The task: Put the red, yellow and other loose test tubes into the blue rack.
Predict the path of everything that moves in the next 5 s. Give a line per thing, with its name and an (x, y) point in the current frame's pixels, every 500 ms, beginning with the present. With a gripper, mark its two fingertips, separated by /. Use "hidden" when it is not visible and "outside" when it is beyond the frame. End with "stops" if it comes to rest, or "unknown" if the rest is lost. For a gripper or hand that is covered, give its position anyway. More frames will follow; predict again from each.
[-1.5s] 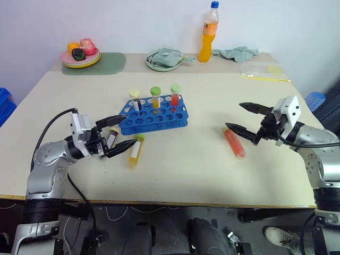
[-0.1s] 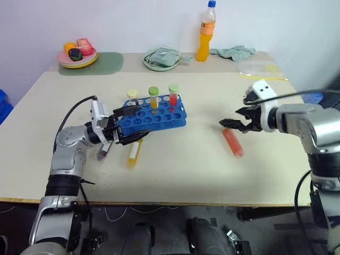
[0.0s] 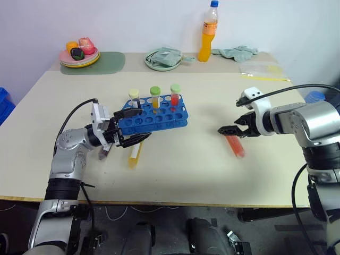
red test tube with light green cap: (233, 142) (233, 142) (233, 142) (234, 141) (234, 140) (213, 118) (186, 92) (177, 91) (173, 97) (171, 101) (168, 103)
yellow test tube with green cap: (135, 151) (135, 151) (135, 151) (134, 151) (132, 152) (132, 152) (132, 152) (132, 152) (132, 152) (131, 152) (129, 153)
dark brown test tube with cream cap: (108, 144) hidden hidden hidden hidden hidden (103, 146) (103, 146) (103, 146) (102, 146) (100, 147)
left gripper: (143, 110)/(152, 133) (147, 113)/(156, 136) (151, 115)/(161, 139) (152, 117)/(162, 141) (150, 120)/(161, 144) (144, 116)/(154, 139) (136, 110)/(146, 134) (128, 111)/(140, 134) (123, 110)/(135, 133) (121, 109)/(133, 133) (120, 110)/(132, 133)
right gripper: (234, 122)/(218, 131) (239, 134)/(223, 139) (243, 145)/(228, 147) (242, 144)/(229, 145) (238, 138)/(228, 141) (216, 116)/(205, 120) (190, 88)/(178, 95) (183, 86)/(170, 92) (177, 92)/(167, 97) (175, 96)/(165, 101) (172, 98)/(161, 102)

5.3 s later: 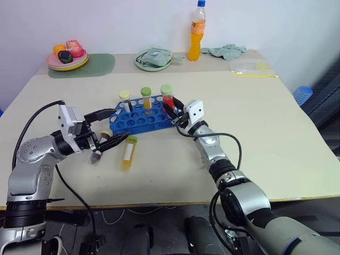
red test tube with light green cap: (168, 103) (167, 103) (169, 107) (171, 110) (174, 111) stops
left gripper: (117, 110)/(130, 133) (117, 110)/(130, 133) (118, 111)/(131, 134) (118, 111)/(131, 134) (117, 115)/(130, 137) (109, 116)/(127, 130) (115, 133)/(129, 139) (118, 140)/(131, 147) (126, 137)/(138, 149) (130, 141)/(142, 153) (131, 150)/(140, 157)
right gripper: (172, 97)/(161, 101) (171, 98)/(161, 103) (190, 88)/(175, 96) (209, 77)/(190, 90) (214, 83)/(198, 100) (214, 91)/(198, 109) (207, 97)/(196, 119) (199, 101)/(191, 124) (196, 101)/(187, 124) stops

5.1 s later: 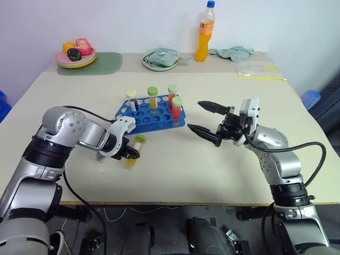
yellow test tube with green cap: (135, 151) (136, 151) (137, 147) (143, 120) (150, 93) (155, 102) (160, 108) (160, 111) (159, 113) stops
left gripper: (131, 151)/(139, 157) (133, 151)/(140, 155) (133, 148)/(140, 152) (139, 120)/(148, 124) (146, 91)/(156, 97) (151, 101)/(161, 105) (157, 106)/(166, 110) (151, 104)/(167, 110) (135, 101)/(155, 111) (108, 104)/(130, 115) (106, 116)/(123, 124)
right gripper: (198, 103)/(187, 125) (199, 103)/(188, 124) (198, 103)/(188, 125) (199, 100)/(189, 122) (200, 98)/(189, 120) (205, 95)/(193, 116) (211, 95)/(198, 115) (214, 95)/(200, 114) (211, 95)/(198, 115) (206, 96)/(193, 116) (202, 98)/(190, 119)

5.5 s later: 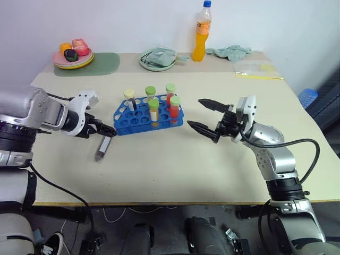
dark brown test tube with cream cap: (104, 146) (104, 146) (104, 146) (104, 145) (94, 133) (103, 101) (128, 98) (138, 104) (134, 106) (130, 105) (135, 107)
left gripper: (104, 127)/(116, 134) (102, 135)/(114, 141) (101, 137)/(113, 143) (101, 139)/(111, 144) (92, 129)/(101, 132) (99, 97)/(110, 101) (124, 93)/(134, 97) (134, 100)/(144, 103) (130, 102)/(141, 104) (125, 101)/(137, 103) (131, 103)/(141, 105)
right gripper: (198, 100)/(187, 121) (197, 108)/(188, 132) (195, 113)/(188, 139) (194, 117)/(188, 143) (195, 117)/(189, 143) (196, 113)/(189, 138) (198, 110)/(190, 135) (201, 108)/(192, 133) (204, 105)/(194, 129) (206, 102)/(195, 126) (206, 102)/(195, 126)

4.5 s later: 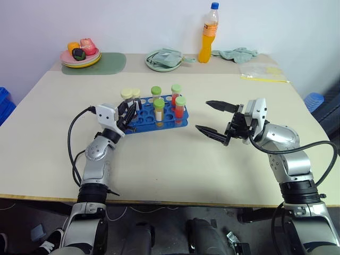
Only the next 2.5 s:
dark brown test tube with cream cap: (130, 105) (135, 107) (135, 111) (134, 115) stops
left gripper: (125, 101)/(137, 103) (131, 103)/(141, 105) (131, 108)/(141, 110) (123, 112)/(139, 117) (110, 120)/(125, 135) (102, 129)/(112, 151)
right gripper: (206, 102)/(195, 126) (206, 102)/(195, 126) (206, 101)/(195, 125) (206, 101)/(195, 125) (213, 117)/(206, 140) (227, 129)/(223, 154)

